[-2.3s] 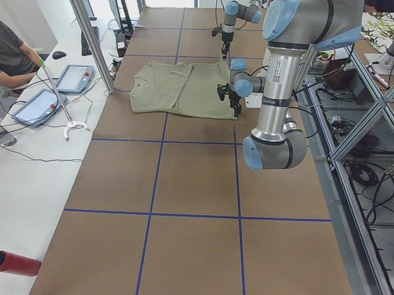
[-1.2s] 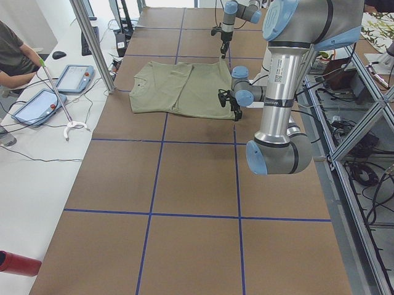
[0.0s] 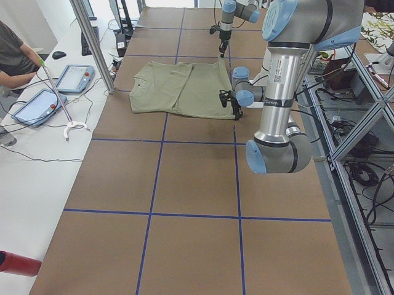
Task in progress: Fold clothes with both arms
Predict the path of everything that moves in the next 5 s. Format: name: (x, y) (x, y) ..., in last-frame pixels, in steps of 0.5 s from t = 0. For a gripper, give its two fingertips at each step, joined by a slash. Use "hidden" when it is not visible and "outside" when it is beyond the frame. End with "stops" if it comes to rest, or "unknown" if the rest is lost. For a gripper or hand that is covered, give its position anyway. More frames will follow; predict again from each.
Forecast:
olive green shirt: (183, 90) (183, 89) (183, 88) (184, 87) (193, 88) (203, 89) (207, 90) (199, 92) (191, 94) (187, 95) (186, 95)
robot's left gripper: (237, 120)/(234, 115) (236, 118)/(235, 115) (235, 114)/(235, 114) (238, 104)/(238, 104) (242, 98)/(242, 98) (259, 95)/(258, 95) (263, 93)/(263, 93) (241, 91)/(241, 91) (213, 93)/(213, 92) (187, 99)/(187, 98) (173, 107)/(173, 106)
robot's right gripper: (222, 58)/(222, 58) (222, 58)/(222, 58) (221, 57)/(221, 57) (222, 54)/(222, 54) (227, 49)/(227, 49) (240, 44)/(240, 44) (242, 41)/(242, 40) (226, 41)/(226, 41) (202, 43)/(202, 43) (186, 48)/(186, 48) (176, 53)/(177, 53)

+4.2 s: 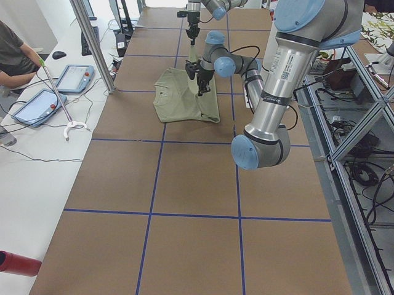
robot's left gripper: (201, 96)/(201, 95) (179, 102)/(179, 101) (171, 111)/(171, 110) (170, 114)/(170, 113) (165, 113)/(165, 113) (163, 114)/(162, 113) (162, 114)/(161, 114) (161, 115)/(161, 115) (161, 115)/(161, 114) (163, 117)/(160, 109) (165, 111)/(161, 100)
robot's right gripper: (193, 46)/(194, 45) (181, 50)/(181, 50) (173, 56)/(174, 56) (171, 59)/(172, 59) (170, 60)/(171, 60) (169, 60)/(169, 60) (167, 59)/(167, 59) (165, 59)/(166, 59) (165, 59)/(166, 59) (163, 60)/(169, 58) (172, 62)/(179, 59)

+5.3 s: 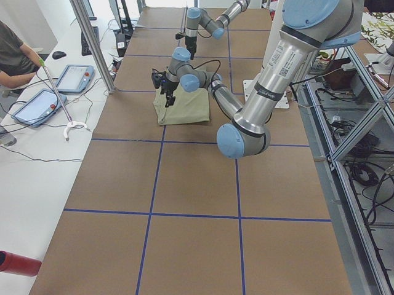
olive green shirt: (183, 96) (183, 96) (183, 96) (183, 96) (183, 96) (189, 92) (195, 87) (201, 84) (205, 82) stops
robot's left gripper: (166, 107)/(162, 95) (167, 106)/(163, 94) (167, 106)/(163, 94) (167, 106)/(163, 94) (167, 106)/(163, 94) (168, 106)/(164, 94) (167, 106)/(164, 94) (169, 106)/(165, 94) (171, 104)/(168, 92) (191, 102)/(188, 90) (213, 103)/(209, 92)
robot's right gripper: (185, 64)/(191, 61) (196, 68)/(201, 64) (199, 71)/(204, 67) (200, 72)/(204, 67) (201, 71)/(202, 70) (202, 69)/(203, 69) (215, 63)/(215, 63) (236, 62)/(236, 61) (243, 61)/(244, 59) (226, 55)/(230, 51) (209, 45)/(214, 44)

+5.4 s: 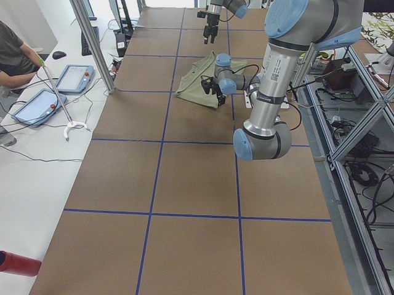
olive green shirt: (208, 81) (208, 81) (207, 81) (206, 82) (205, 83) (199, 87) (193, 92) (187, 92) (181, 93) (177, 94) (177, 94)
robot's left gripper: (219, 106)/(214, 95) (218, 109)/(213, 99) (217, 109)/(212, 100) (215, 106)/(214, 104) (205, 106)/(205, 105) (186, 108)/(186, 107) (166, 106)/(165, 105) (152, 101)/(151, 99) (141, 98)/(141, 96) (136, 99)/(136, 89) (141, 106)/(141, 94)
robot's right gripper: (206, 45)/(212, 44) (205, 45)/(211, 44) (205, 44)/(211, 44) (205, 44)/(210, 43) (203, 41)/(209, 41) (200, 38)/(207, 38) (200, 37)/(206, 38) (199, 38)/(206, 38) (199, 37)/(206, 38) (199, 40)/(205, 39) (200, 48)/(205, 46)

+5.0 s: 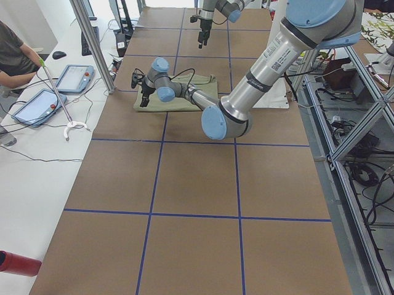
robot's left gripper: (141, 106)/(142, 94) (155, 107)/(156, 94) (162, 107)/(164, 94) (163, 111)/(165, 98) (164, 113)/(166, 99) (164, 113)/(166, 100) (165, 112)/(166, 99) (165, 112)/(167, 99) stops
robot's right gripper: (200, 49)/(205, 46) (200, 62)/(202, 56) (204, 71)/(201, 63) (206, 80)/(202, 72) (209, 84)/(204, 74) (210, 84)/(205, 74) (210, 84)/(205, 75) (209, 83)/(204, 73) (206, 74)/(202, 65) (201, 69)/(197, 60) (198, 78)/(193, 70)

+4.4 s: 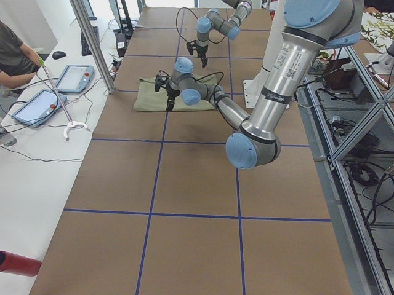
robot's left gripper: (168, 110)/(169, 97) (168, 111)/(169, 98) (168, 111)/(169, 98) (168, 111)/(169, 98) (168, 111)/(169, 98) (168, 110)/(169, 97) (168, 110)/(169, 97) (168, 110)/(169, 97) (168, 109)/(169, 96) (168, 105)/(170, 92) (167, 102)/(170, 88)
robot's right gripper: (203, 68)/(199, 59) (198, 76)/(193, 67) (200, 82)/(195, 73) (201, 83)/(196, 74) (201, 83)/(196, 74) (201, 82)/(196, 73) (198, 78)/(194, 69) (198, 71)/(194, 62) (192, 71)/(188, 62) (184, 73)/(181, 64) (174, 79)/(172, 69)

